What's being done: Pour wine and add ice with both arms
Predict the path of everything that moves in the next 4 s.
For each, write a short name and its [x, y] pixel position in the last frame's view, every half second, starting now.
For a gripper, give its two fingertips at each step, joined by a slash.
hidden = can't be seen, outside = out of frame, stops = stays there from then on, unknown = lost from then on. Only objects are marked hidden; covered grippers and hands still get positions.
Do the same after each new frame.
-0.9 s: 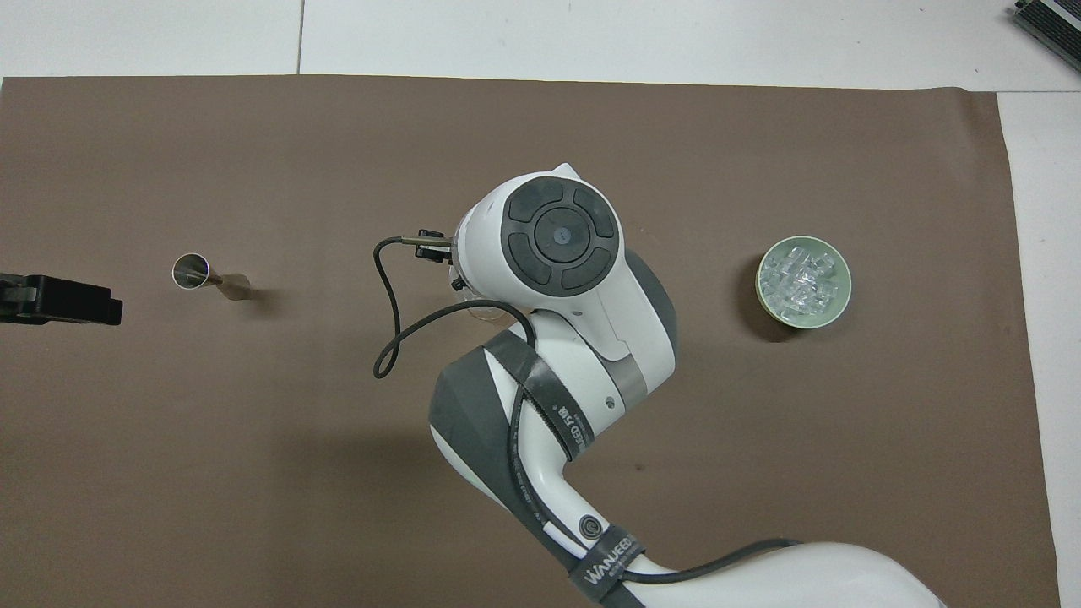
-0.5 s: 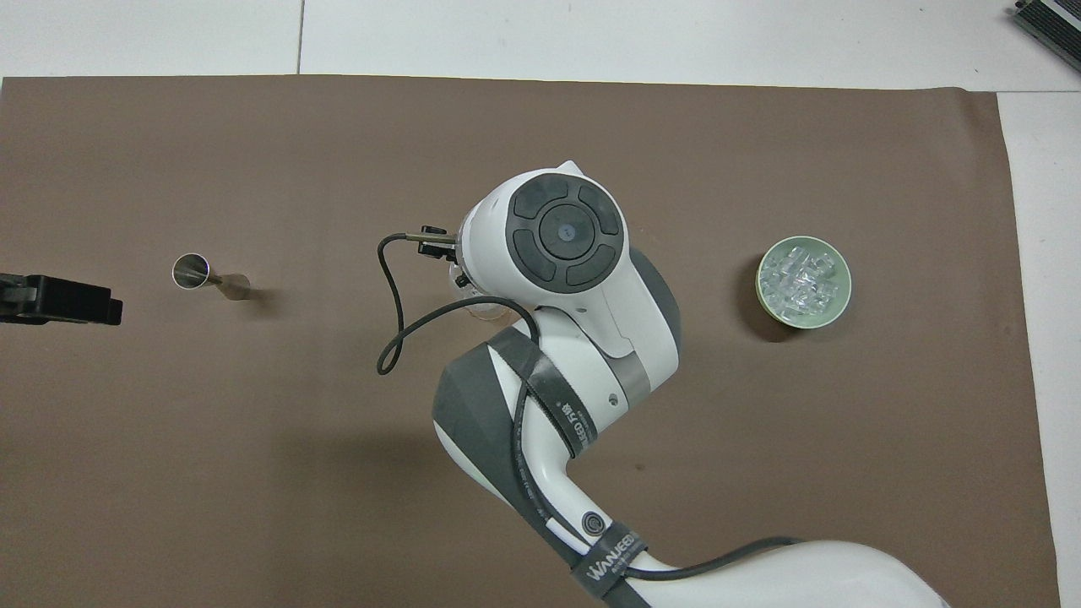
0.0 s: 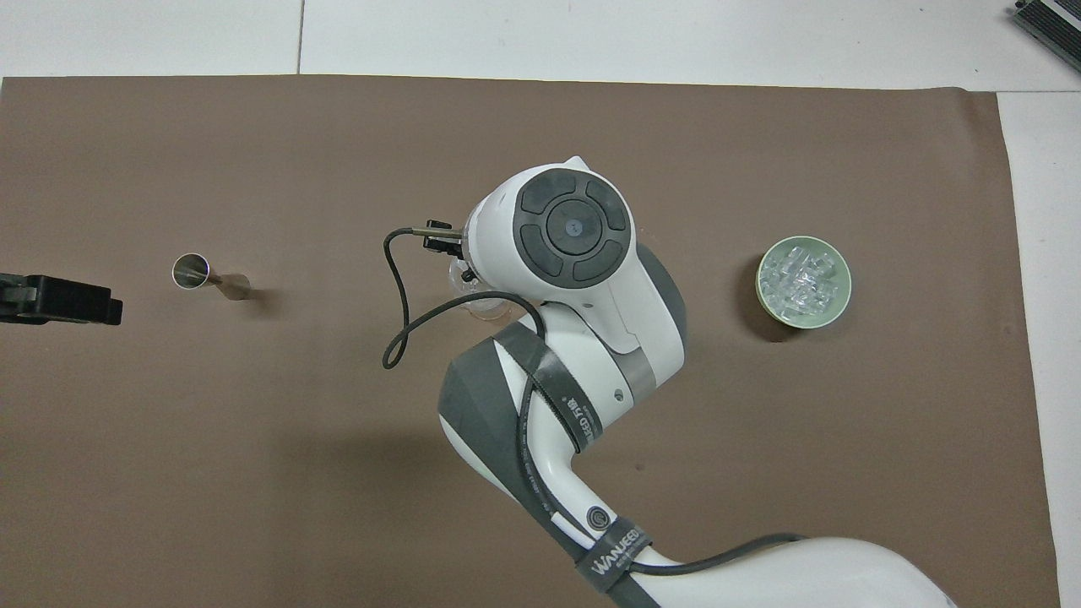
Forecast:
robot's right gripper: [508, 256]/[455, 246] [511, 257]/[462, 247] [562, 221]/[497, 204] [703, 197]/[622, 181] [873, 208]/[781, 200] [933, 225]/[842, 221] [989, 260]/[899, 265] [1037, 271]/[940, 275] [1038, 293]/[939, 278]

